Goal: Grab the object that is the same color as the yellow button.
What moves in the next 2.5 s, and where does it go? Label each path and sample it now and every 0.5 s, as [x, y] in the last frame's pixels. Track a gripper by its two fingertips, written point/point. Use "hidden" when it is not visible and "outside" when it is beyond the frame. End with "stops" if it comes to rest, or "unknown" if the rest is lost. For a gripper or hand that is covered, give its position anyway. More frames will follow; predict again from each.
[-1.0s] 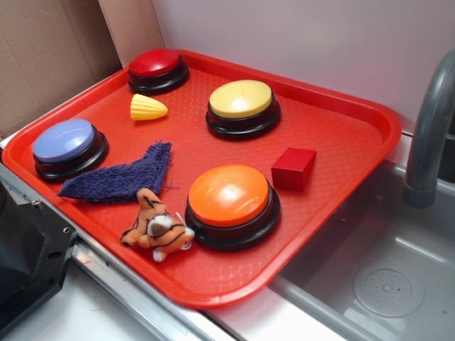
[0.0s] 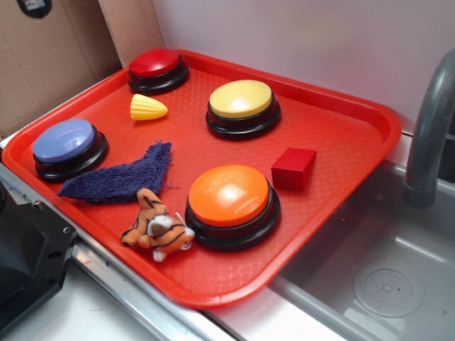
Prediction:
robot's right gripper: outside/[48, 7] [74, 34]/[68, 65] [122, 70]/[120, 103] [147, 91]/[145, 122] [156, 105]/[153, 129] [148, 110]/[149, 132]

